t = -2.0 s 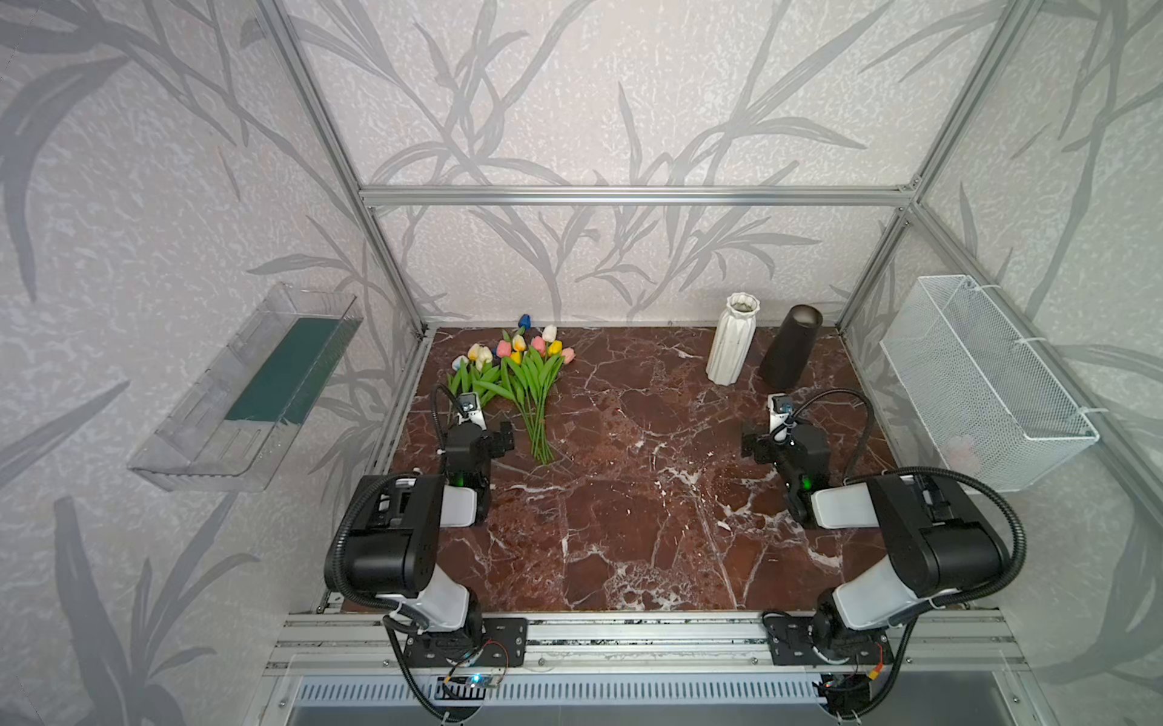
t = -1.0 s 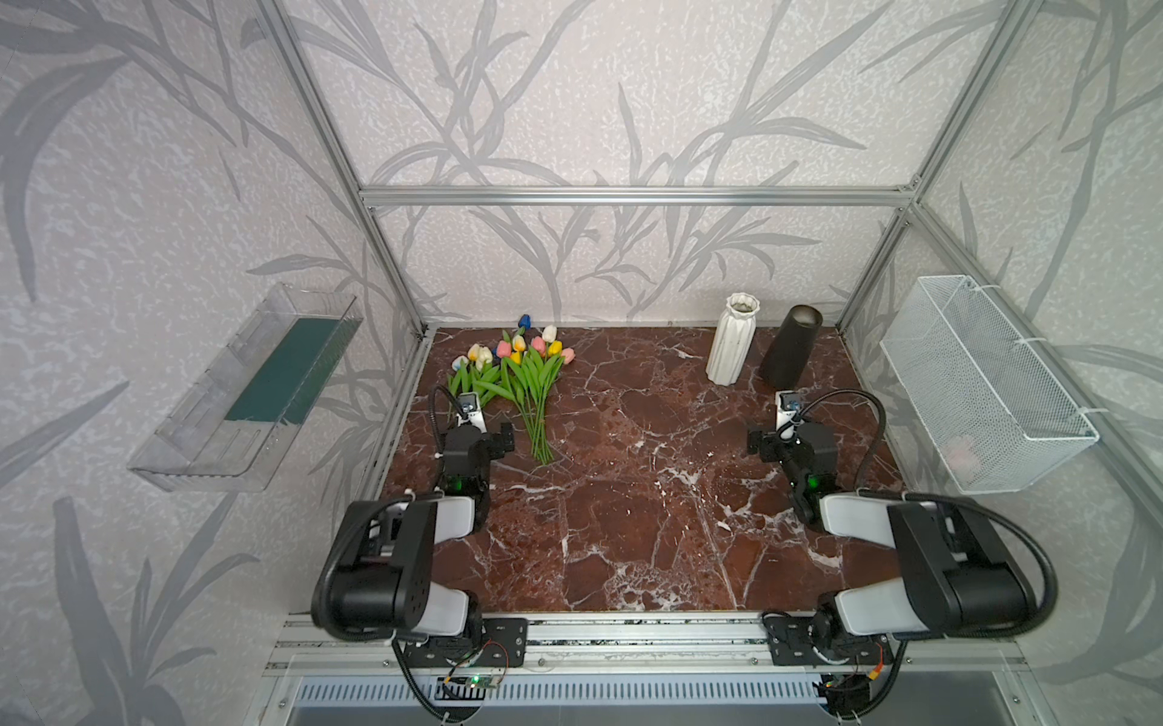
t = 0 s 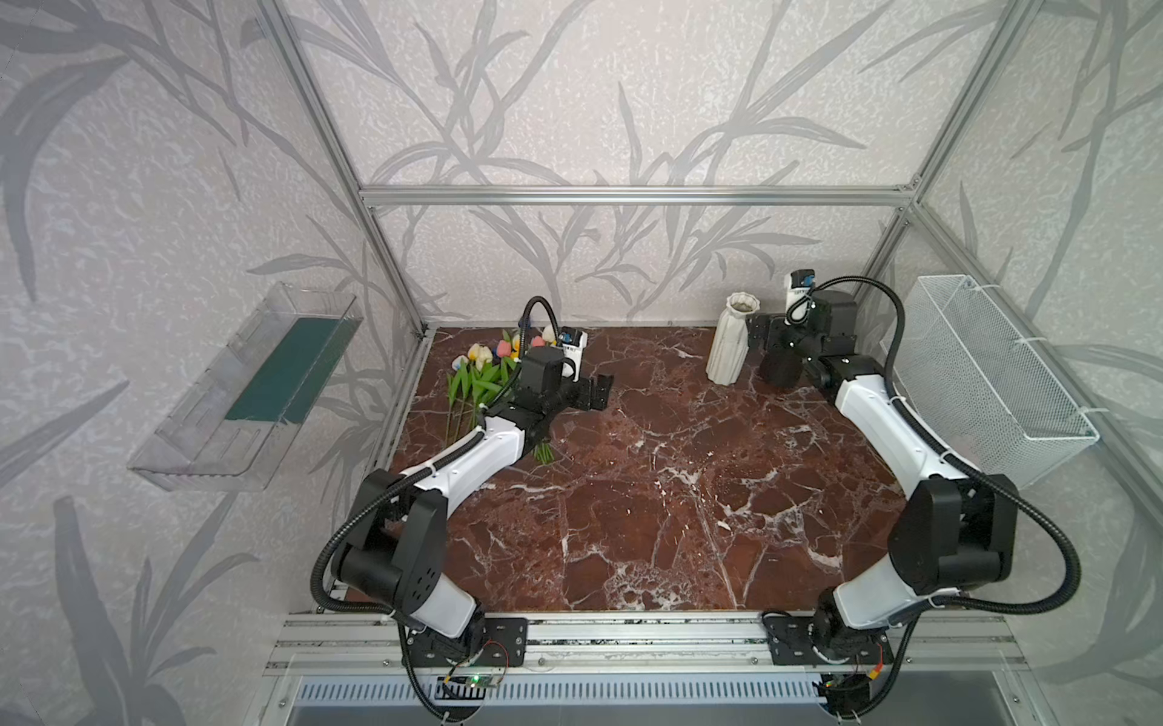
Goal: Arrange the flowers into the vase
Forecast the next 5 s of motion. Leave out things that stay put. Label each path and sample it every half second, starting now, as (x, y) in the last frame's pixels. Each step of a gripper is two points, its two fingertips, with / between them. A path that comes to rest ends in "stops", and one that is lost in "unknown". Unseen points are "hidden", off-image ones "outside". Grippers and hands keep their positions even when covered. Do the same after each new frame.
white ribbed vase: (732, 339) (732, 339) (732, 339) (732, 339) (714, 348) (625, 385) (622, 385) (634, 379) stops
robot's left gripper: (572, 366)/(611, 376) (573, 367)/(612, 377) (573, 367)/(612, 378) (570, 367)/(610, 378) (557, 369)/(599, 380) (517, 386)/(562, 387) (506, 397)/(551, 395) (493, 392)/(534, 387) (517, 379)/(541, 379) (534, 384)/(543, 383) (543, 393)/(543, 393)
robot's right gripper: (746, 314)/(789, 312) (725, 322)/(764, 317) (721, 325)/(759, 320) (718, 317)/(753, 311) (715, 325)/(745, 317) (612, 376)/(635, 353) (610, 371)/(634, 348) (615, 365)/(644, 342) (619, 353)/(651, 328) (646, 352)/(683, 325) (656, 426)/(692, 389)

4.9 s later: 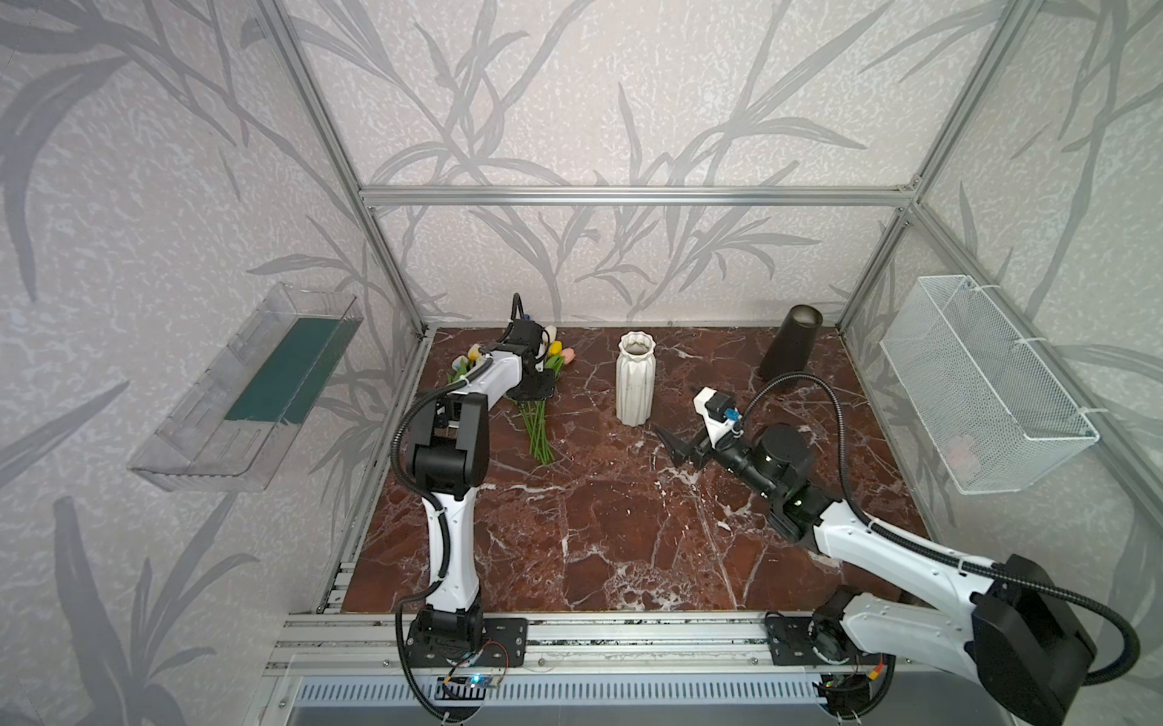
white tulip: (543, 381) (541, 374) (548, 333) (593, 275) (628, 260) (638, 286) (638, 339) (632, 353) stops
robot's left gripper: (542, 392)/(545, 392) (540, 391)/(540, 391) (534, 354)/(534, 354) (606, 302)/(606, 302) (635, 282)/(635, 282) (641, 316)/(641, 316) (641, 337)/(646, 340) (621, 334)/(639, 346) (537, 344)/(570, 348) (517, 386)/(530, 385) (525, 394)/(532, 393)
robot's right gripper: (654, 420)/(689, 385) (659, 439)/(694, 401) (659, 463)/(694, 425) stops

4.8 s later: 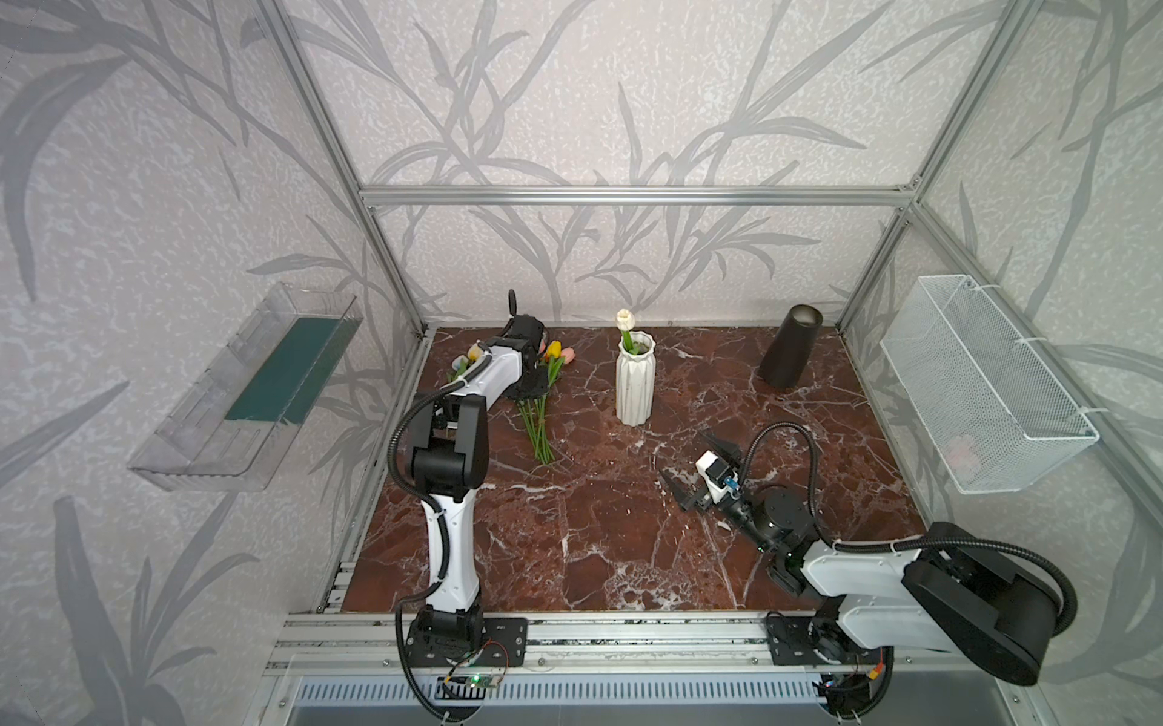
pale yellow tulip: (527, 387) (523, 388) (518, 384) (512, 378) (553, 339) (591, 305) (621, 285) (650, 265) (656, 268) (649, 321) (645, 348)
robot's left gripper: (525, 392)/(533, 392) (524, 398)/(529, 397) (524, 397)/(524, 397) (517, 382)/(517, 382) (535, 362)/(535, 362) (597, 337)/(597, 337) (674, 303)/(674, 303) (654, 284)/(654, 284) (651, 286)/(653, 287) (645, 301)/(651, 304) (626, 285)/(641, 291)

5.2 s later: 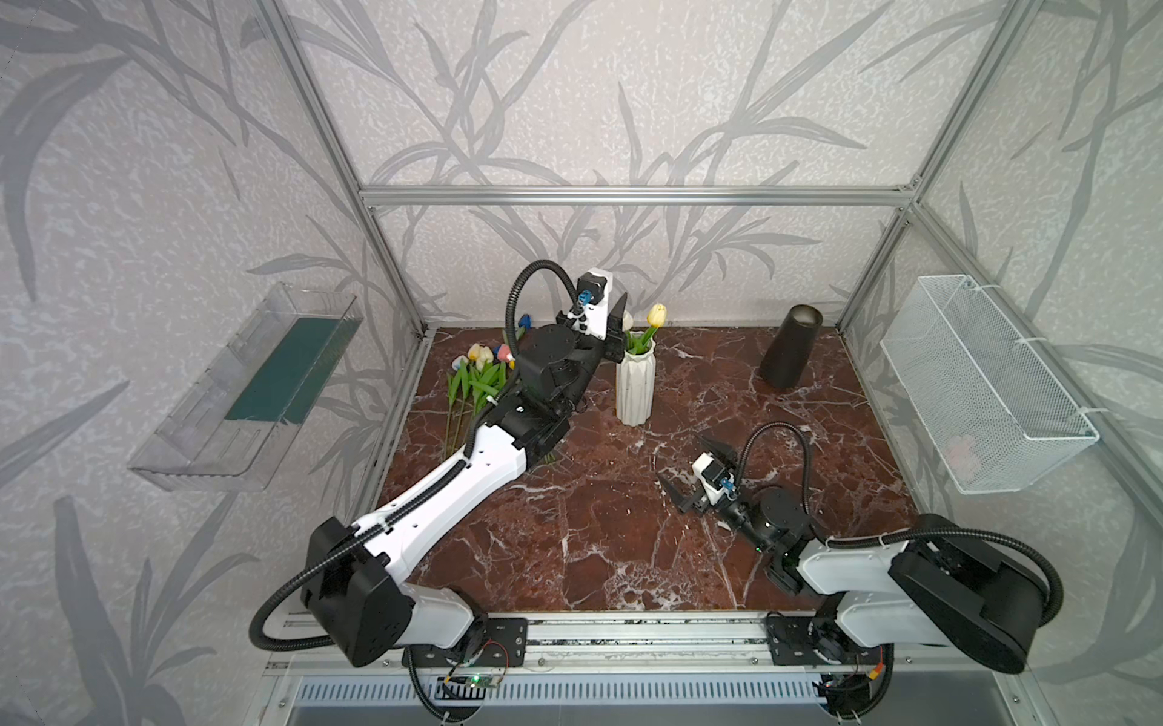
pink tulip: (511, 397) (511, 397) (511, 397) (510, 398) (506, 396) (502, 379) (516, 348) (556, 309) (587, 281) (612, 269) (620, 272)
robot's left gripper: (604, 287)/(621, 293) (482, 367)/(497, 362) (507, 390)/(511, 388) (509, 408)/(515, 406) (511, 407)/(511, 407) (502, 405)/(502, 405) (524, 355)/(525, 355) (572, 316)/(572, 316) (600, 285)/(600, 285) (629, 272)/(629, 272) (636, 279)/(636, 279)

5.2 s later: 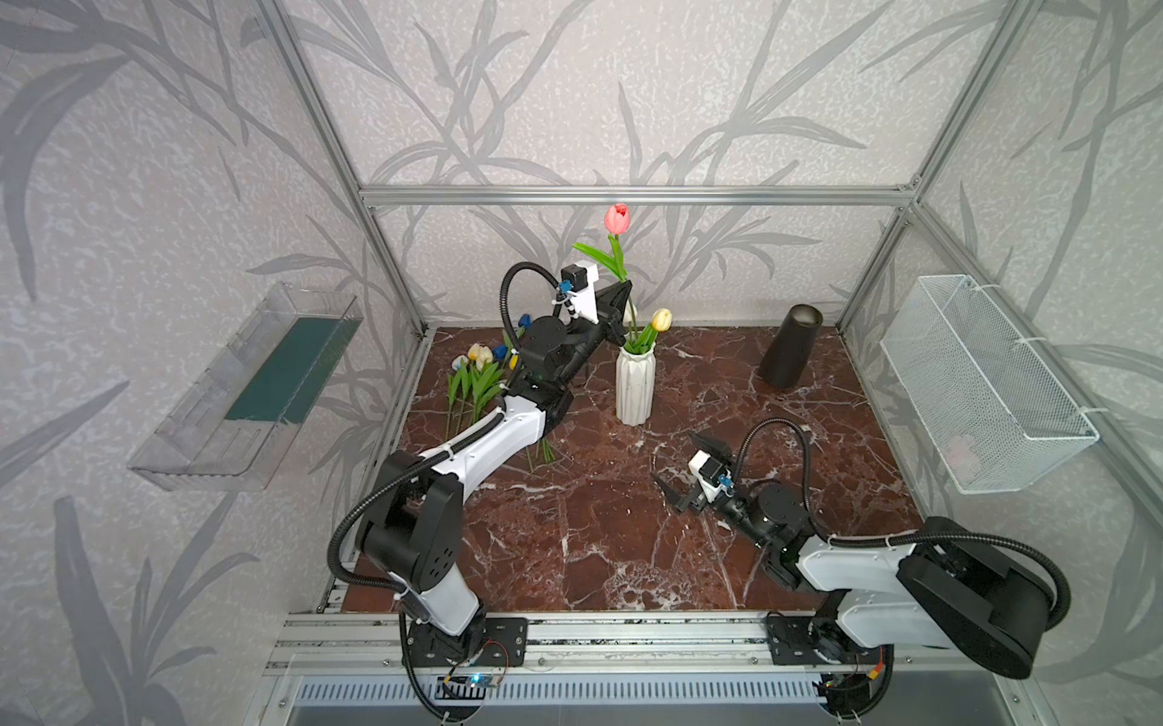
pink tulip: (618, 274) (621, 277) (636, 290) (642, 287) (642, 261) (642, 221) (643, 245) (644, 259) (645, 269) (654, 298) (669, 354)
robot's left gripper: (629, 282)/(629, 282) (632, 287)/(632, 287) (641, 295)/(641, 295) (650, 294)/(650, 294) (648, 283)/(648, 283) (640, 226)/(640, 226) (646, 265)/(646, 265) (645, 280)/(646, 280) (642, 293)/(644, 294) (640, 287)/(640, 287) (618, 303)/(620, 303)
robot's right gripper: (652, 472)/(686, 433) (652, 472)/(685, 433) (652, 472)/(685, 433) (651, 473)/(684, 434) (651, 473)/(684, 434) (651, 474)/(684, 435) (650, 474)/(683, 435) (650, 474)/(683, 435) (650, 474)/(683, 435) (650, 474)/(683, 435) (659, 443)/(697, 411)

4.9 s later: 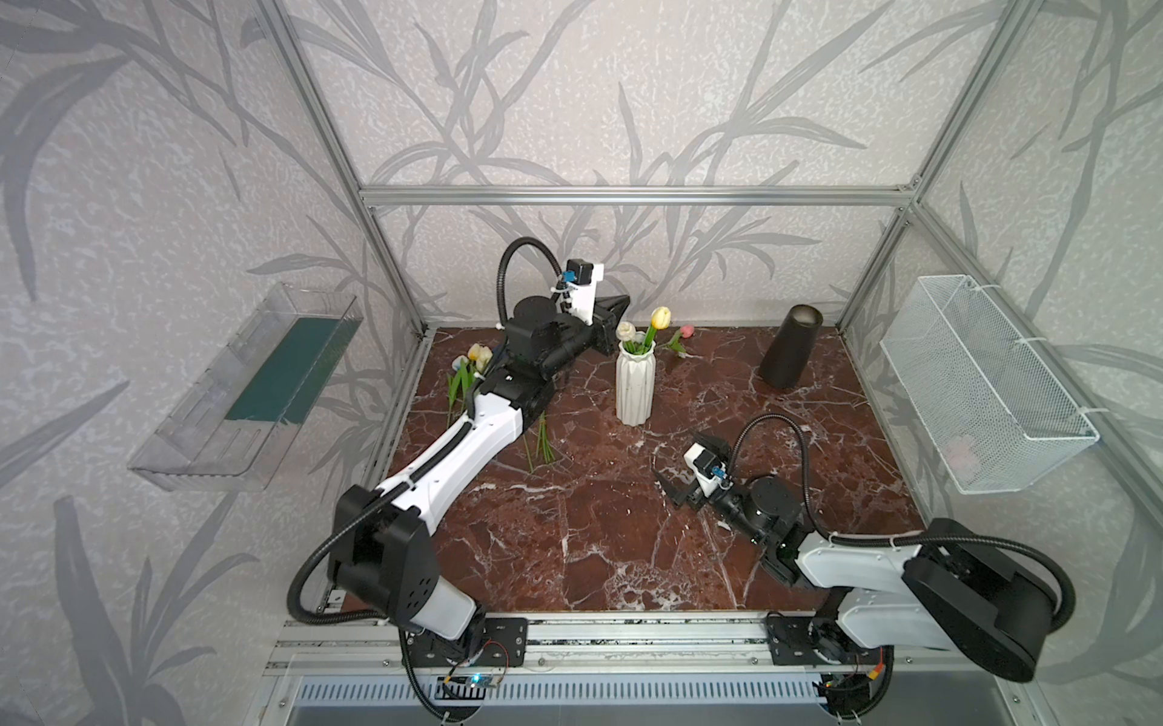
pink tulip: (669, 354) (669, 354) (669, 354) (670, 351) (674, 345) (677, 339) (704, 291) (671, 236) (627, 201) (610, 238) (622, 249)
robot's left gripper: (628, 298)/(628, 298) (583, 346)/(589, 348) (575, 371)/(584, 374) (575, 372)/(584, 375) (575, 375)/(584, 378) (573, 375)/(582, 378) (572, 374)/(582, 377) (573, 374)/(584, 378) (576, 373)/(586, 376) (554, 322)/(574, 328) (568, 256)/(595, 269)
robot's right gripper: (654, 465)/(689, 429) (739, 316)/(766, 322) (684, 349)/(696, 377) (660, 340)/(665, 369) (658, 335)/(659, 348) (662, 338)/(662, 338) (682, 303)/(682, 303) (681, 226)/(681, 226) (633, 257)/(634, 257) (617, 283)/(617, 283) (628, 293)/(628, 293)

